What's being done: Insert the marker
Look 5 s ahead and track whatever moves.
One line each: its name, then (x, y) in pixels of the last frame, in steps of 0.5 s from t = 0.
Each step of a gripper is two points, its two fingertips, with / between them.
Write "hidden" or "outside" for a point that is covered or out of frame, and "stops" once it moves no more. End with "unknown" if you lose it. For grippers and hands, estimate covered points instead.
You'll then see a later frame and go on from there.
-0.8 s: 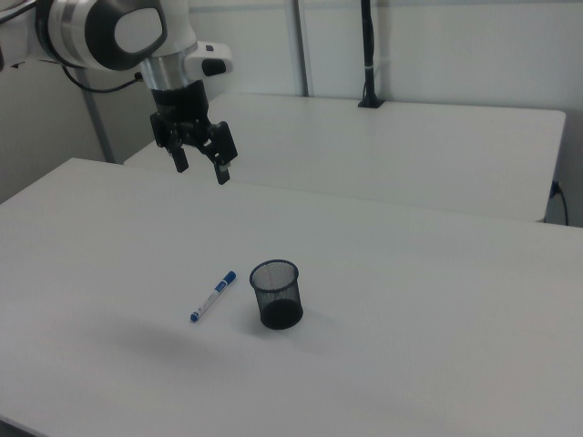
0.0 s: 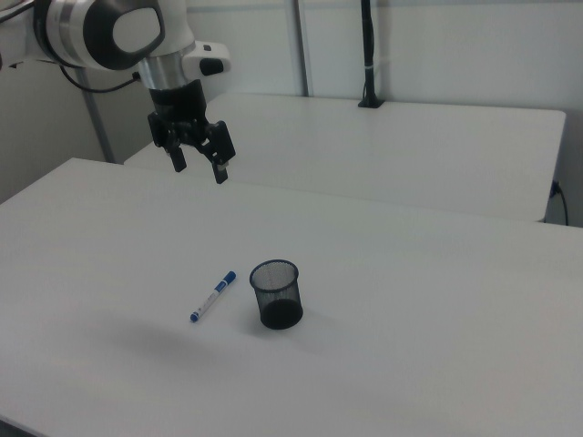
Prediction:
blue and white marker: (213, 296) (213, 296) (213, 296) (213, 296) (213, 296) (213, 296) (212, 294) (211, 293) (215, 273) (223, 237) (242, 220)
gripper: (222, 180)/(185, 170) (225, 184)/(185, 176) (233, 209)/(189, 206) (239, 261)/(202, 254) (245, 271)/(210, 262) (241, 275)/(211, 265) (239, 283)/(213, 273) (234, 283)/(226, 280) (224, 253)/(218, 251) (227, 196)/(221, 194) (267, 192)/(260, 190)

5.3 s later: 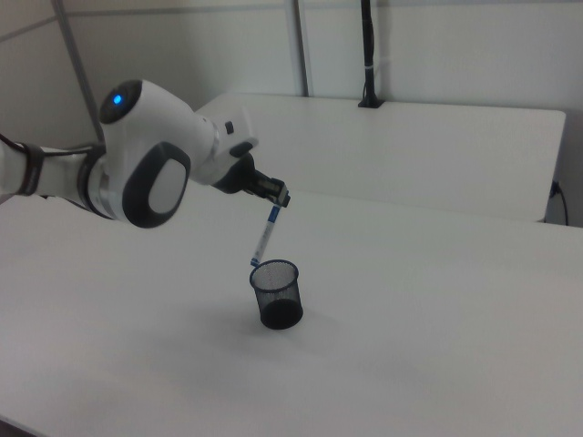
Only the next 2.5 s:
blue and white marker: (268, 231) (278, 242) (289, 252) (286, 264) (283, 276) (280, 287)
gripper: (287, 201)/(280, 199) (300, 214)/(294, 212) (304, 223)/(296, 220) (312, 222)/(289, 213) (311, 206)/(278, 190) (261, 188)/(232, 173)

